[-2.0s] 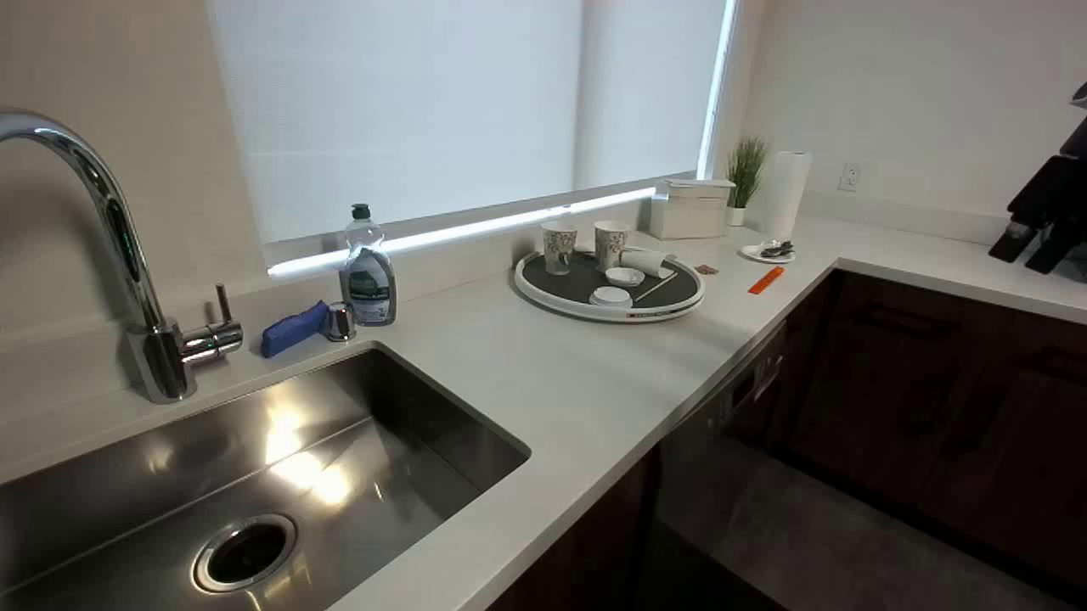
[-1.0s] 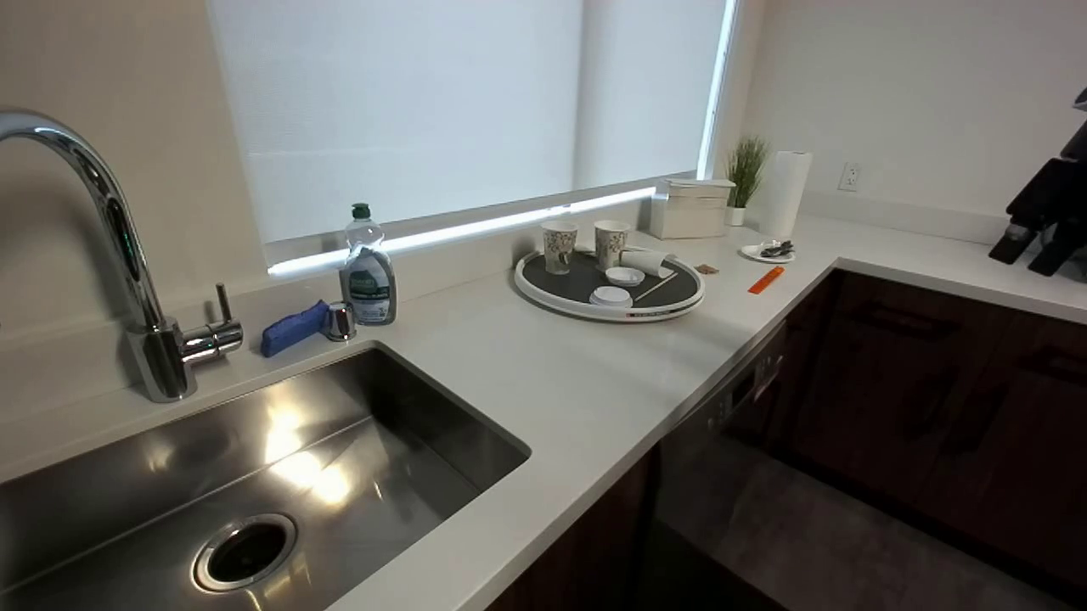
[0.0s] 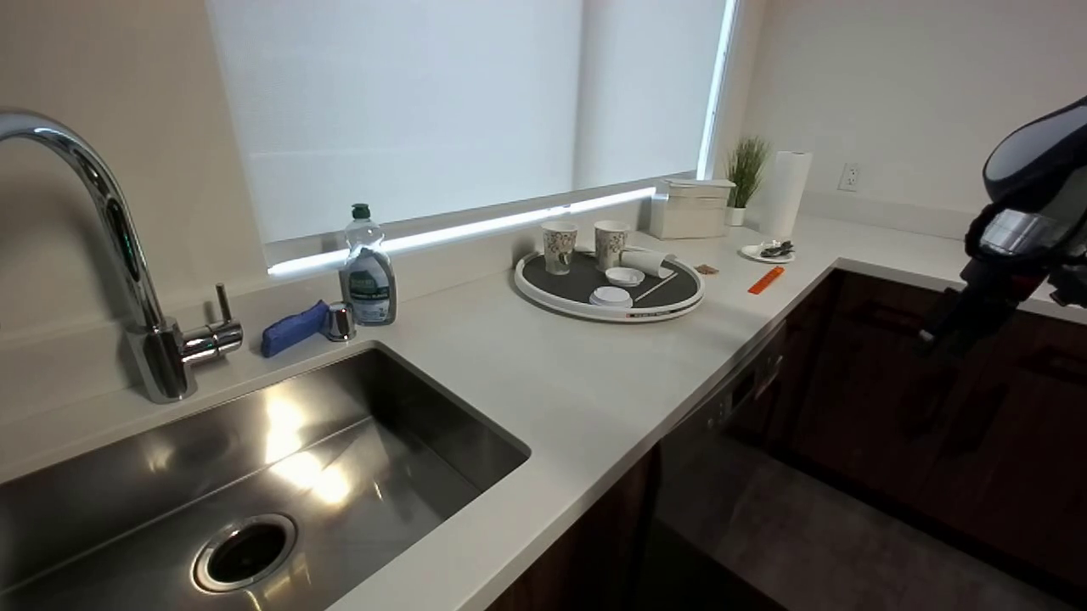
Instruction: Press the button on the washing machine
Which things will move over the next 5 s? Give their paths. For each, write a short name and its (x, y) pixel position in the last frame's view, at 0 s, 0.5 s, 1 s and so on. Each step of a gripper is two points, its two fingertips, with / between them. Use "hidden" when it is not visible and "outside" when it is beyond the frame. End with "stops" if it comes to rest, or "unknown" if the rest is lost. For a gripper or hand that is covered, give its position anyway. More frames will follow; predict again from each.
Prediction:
gripper: (951, 355)/(919, 356) (939, 360)/(909, 362) (903, 347)/(885, 361) (875, 336)/(864, 352) (879, 346)/(868, 362) (874, 351)/(860, 364) (854, 362)/(839, 374) (820, 363)/(809, 371) (795, 369)/(793, 371) (786, 371)/(786, 371) (783, 371)/(783, 371)

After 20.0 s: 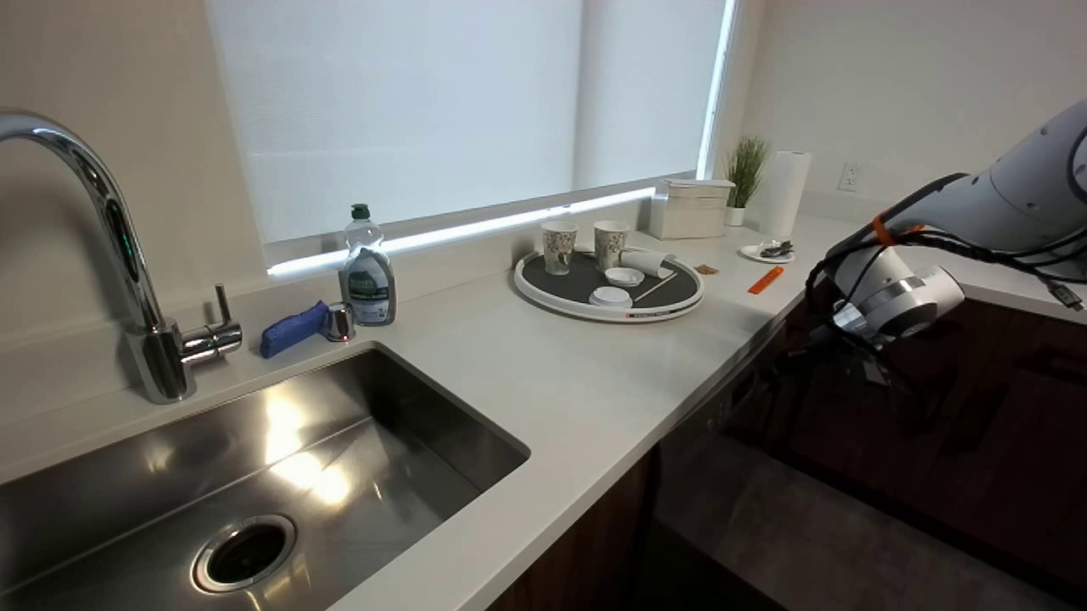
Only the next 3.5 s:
gripper: (765, 381)/(765, 381) (765, 381)/(765, 381) (765, 381)/(765, 381) (771, 377)/(771, 377) (807, 389)/(807, 389) (843, 399)/(838, 404) (880, 387)/(868, 398) (909, 377)/(890, 391)

